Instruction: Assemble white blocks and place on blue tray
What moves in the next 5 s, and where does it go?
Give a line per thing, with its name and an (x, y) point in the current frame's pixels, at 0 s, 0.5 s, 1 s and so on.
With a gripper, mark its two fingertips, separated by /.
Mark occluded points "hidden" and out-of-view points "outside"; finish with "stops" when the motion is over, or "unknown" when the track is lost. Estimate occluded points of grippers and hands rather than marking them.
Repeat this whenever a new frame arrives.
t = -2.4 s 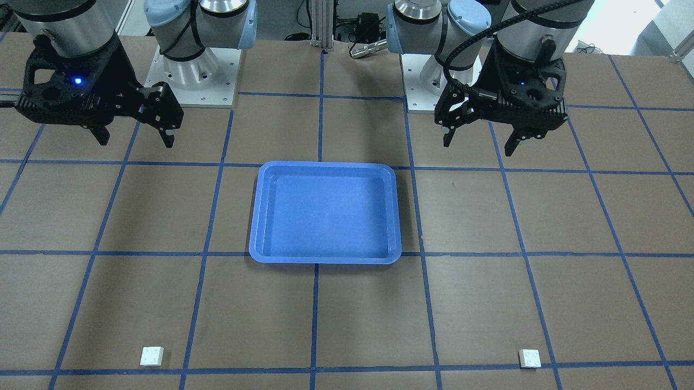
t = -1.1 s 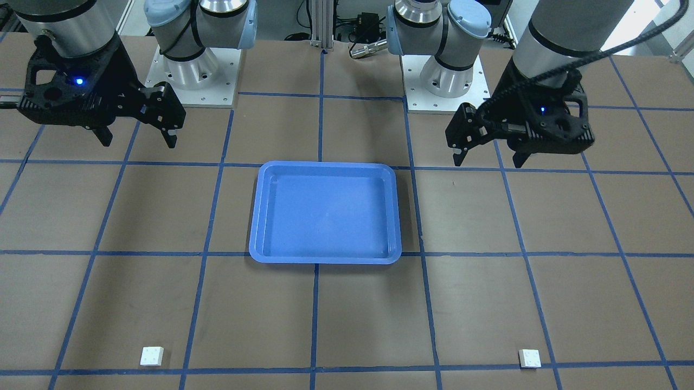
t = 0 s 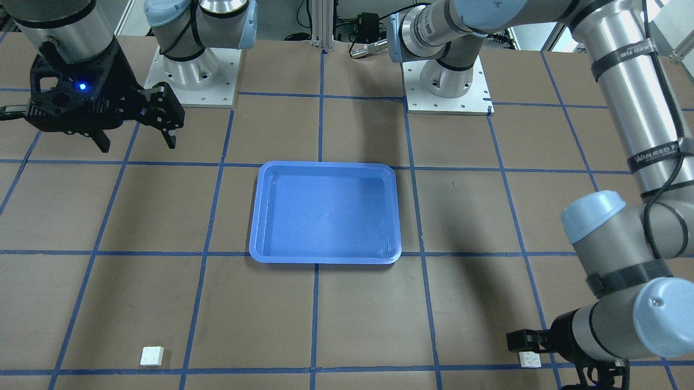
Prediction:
small white block: (529, 359) (529, 359) (529, 359) (529, 359) (475, 317) (415, 271) (360, 229) (347, 221) (334, 213) hidden hidden
robot's left gripper: (560, 345)/(513, 343) (558, 365)/(515, 362) (547, 362)/(514, 359) (535, 355)/(519, 354) (507, 336)/(491, 334) (424, 270)/(408, 268) (362, 230)/(346, 230) (340, 220)/(325, 219) (339, 213)/(325, 213) (332, 210)/(318, 209) (334, 213)/(307, 213)
robot's right gripper: (172, 146)/(112, 150) (171, 149)/(112, 163) (168, 199)/(115, 223) (171, 270)/(127, 304) (181, 303)/(149, 343) (180, 307)/(170, 352) (169, 317)/(161, 361) (161, 330)/(152, 376) (165, 328)/(158, 372) (160, 328)/(152, 372) (162, 339)/(158, 361)

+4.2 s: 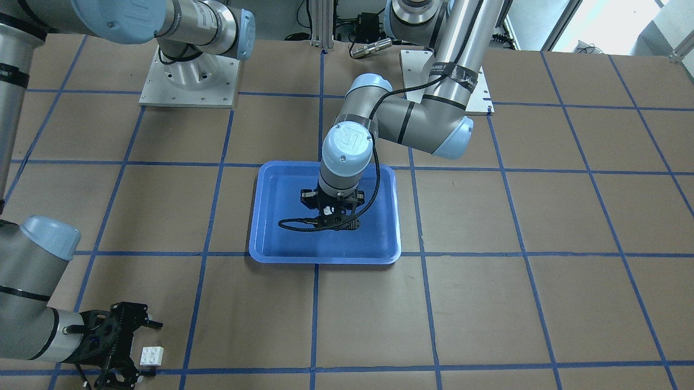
small white block: (152, 356) (152, 353) (152, 350) (165, 331) (212, 284) (263, 234) (288, 210) (302, 204) (310, 206) stops
robot's left gripper: (335, 211)/(321, 211) (334, 210)/(312, 210) (336, 213)/(305, 213) (350, 217)/(313, 215) (366, 213)/(339, 209) (351, 208)/(349, 207) (342, 207)/(341, 207) stops
robot's right gripper: (162, 328)/(155, 372) (160, 329)/(153, 371) (161, 339)/(158, 361) (165, 330)/(161, 352) (217, 278)/(216, 298) (271, 225)/(271, 242) (295, 204)/(295, 219) (307, 197)/(306, 212) (314, 202)/(313, 217) stops

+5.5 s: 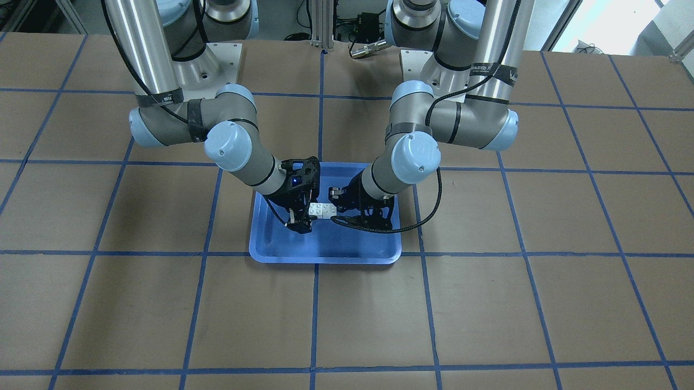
robot's left gripper: (339, 208)/(338, 208) (339, 208)/(338, 208) (339, 208)/(338, 208) (339, 208)/(337, 208) (346, 215)/(343, 215) (359, 211)/(354, 210) (388, 178)/(382, 177) (444, 160)/(430, 158) (485, 149)/(441, 142) (497, 138)/(445, 134) (501, 137)/(448, 134)
robot's right gripper: (318, 205)/(317, 220) (315, 199)/(314, 227) (307, 198)/(303, 231) (287, 188)/(275, 223) (261, 166)/(242, 206) (218, 133)/(184, 172) (171, 127)/(115, 148) (181, 136)/(125, 141) (189, 135)/(133, 137) (197, 122)/(139, 127) (188, 128)/(129, 132)

